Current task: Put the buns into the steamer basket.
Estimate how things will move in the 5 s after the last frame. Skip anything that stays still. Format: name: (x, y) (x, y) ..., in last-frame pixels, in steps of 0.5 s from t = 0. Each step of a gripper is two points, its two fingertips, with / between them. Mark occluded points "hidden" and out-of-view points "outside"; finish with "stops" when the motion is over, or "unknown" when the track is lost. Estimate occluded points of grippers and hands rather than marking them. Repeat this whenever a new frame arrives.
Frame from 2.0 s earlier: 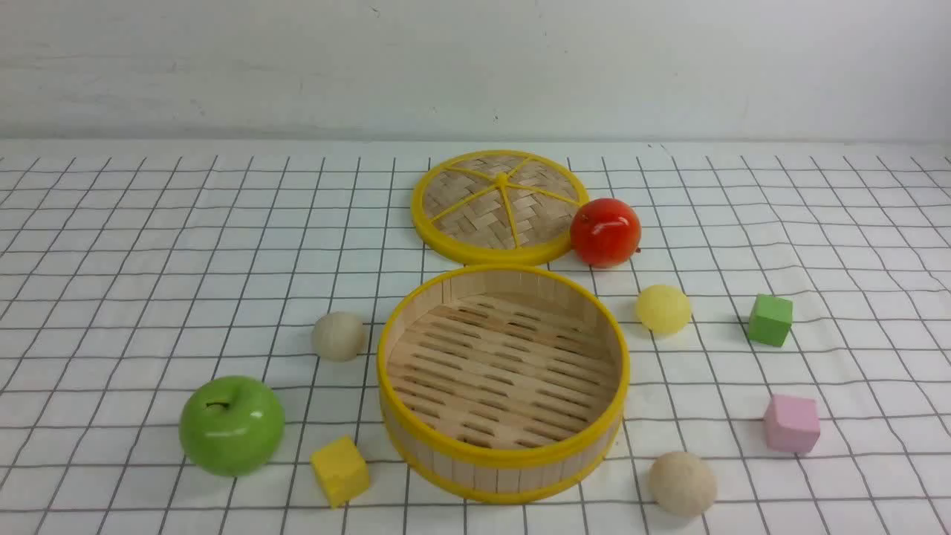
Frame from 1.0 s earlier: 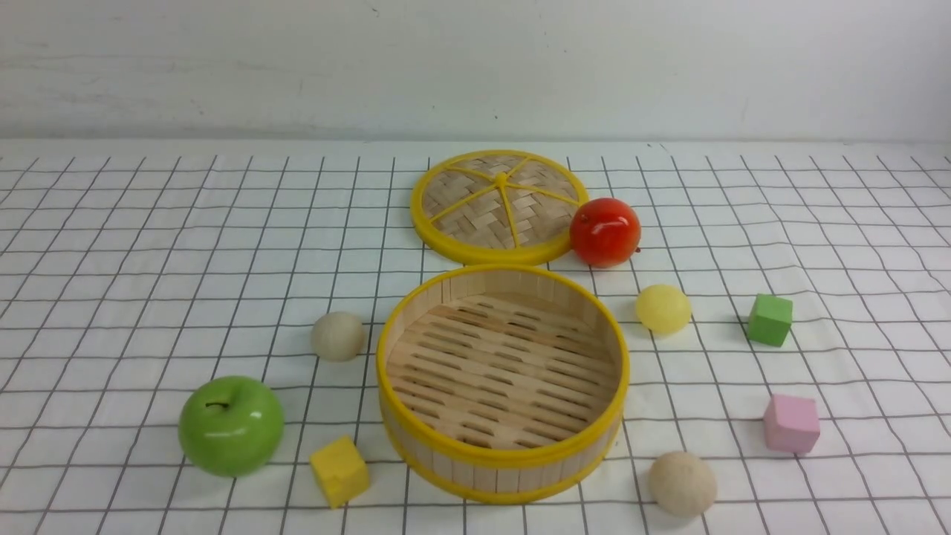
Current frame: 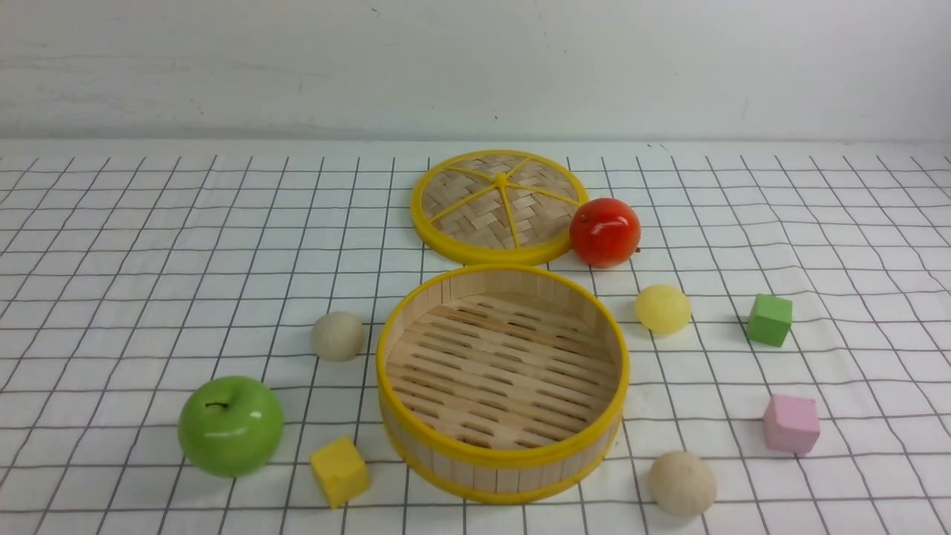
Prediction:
white bun: (339, 336) (339, 336) (339, 336) (339, 336) (339, 336) (339, 337) (337, 340) (337, 340) (464, 320) (456, 346) (463, 342)
robot's left gripper: outside outside (45, 306)/(81, 288) (256, 271)/(284, 261) (346, 304)/(372, 297) (335, 295)/(360, 290) (339, 321)/(364, 316) (350, 315)/(350, 315) (466, 289)/(466, 289) (456, 319)/(478, 315) (309, 180)/(392, 175)

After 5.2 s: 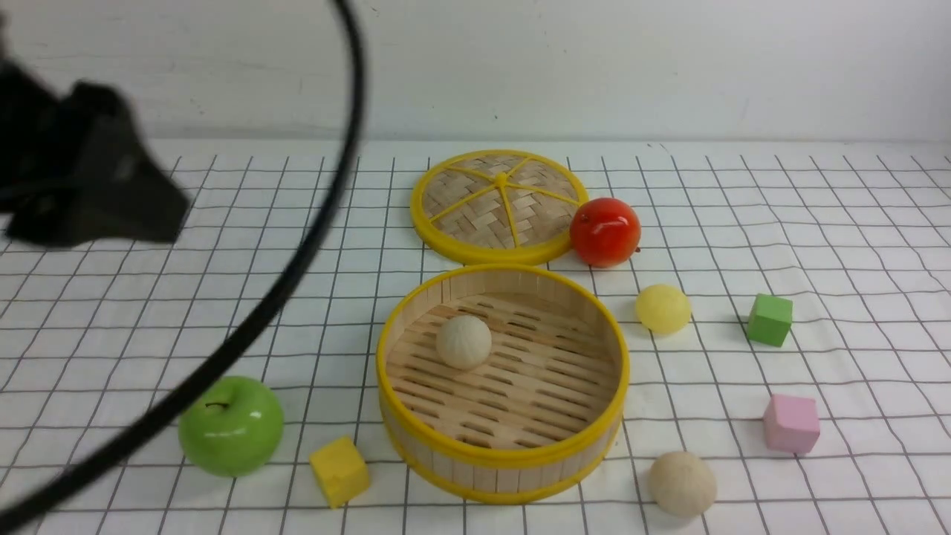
robot's left gripper: (96, 175)/(192, 183) outside outside outside outside outside outside outside stops
robot's right gripper: outside outside outside outside outside outside outside outside outside outside (919, 310)/outside

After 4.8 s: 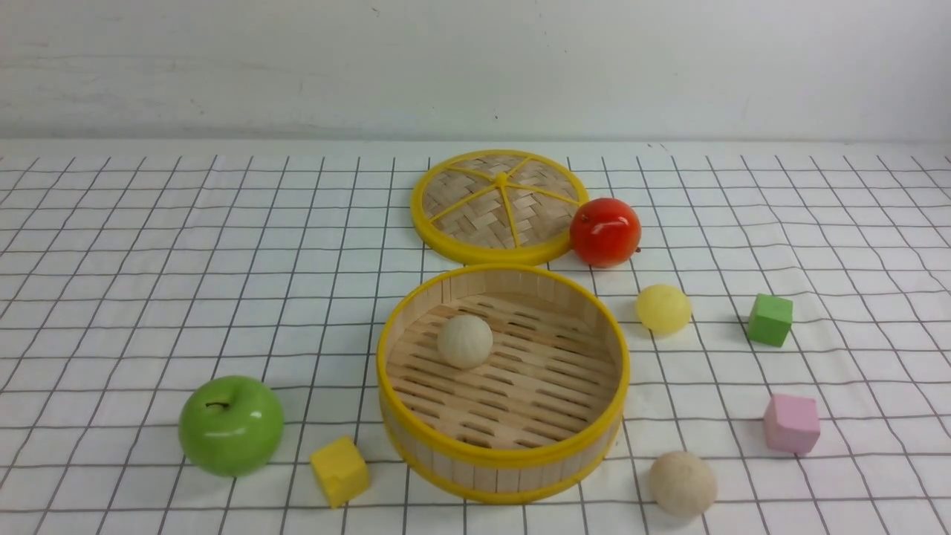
white bun: (682, 484) (682, 484) (682, 484) (682, 485) (683, 487) (671, 449) (586, 386) (491, 394) (490, 404) stops
robot's right gripper: outside (760, 429)/(789, 424) (695, 459)/(722, 445) (667, 458)/(694, 447) (666, 476)/(692, 465) (688, 476)/(690, 475) (578, 310)/(580, 309) (485, 405)/(488, 403) (469, 395)/(505, 375) (565, 214)/(624, 197) (649, 261)/(703, 254)

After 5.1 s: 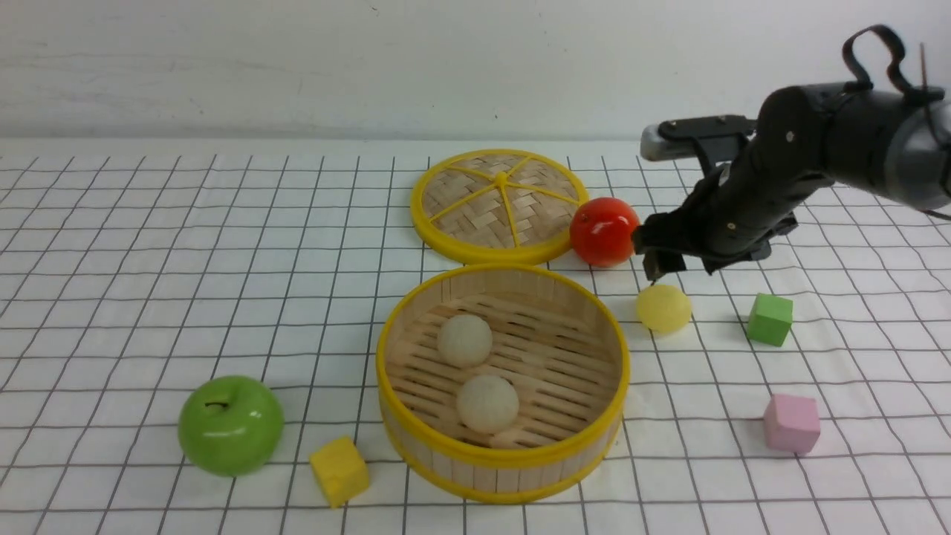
yellow bun: (663, 309) (666, 309) (667, 311) (664, 309) (665, 310) (666, 312) (592, 284) (538, 290) (525, 330) stops
robot's right gripper: (647, 272)/(699, 263) (658, 291)/(673, 288) (667, 293)/(667, 293) (669, 269)/(670, 269) (657, 281)/(687, 278) (667, 299)/(670, 298) (617, 233)/(618, 233) (531, 308)/(533, 308) (527, 270)/(574, 272) (812, 182)/(839, 174) outside

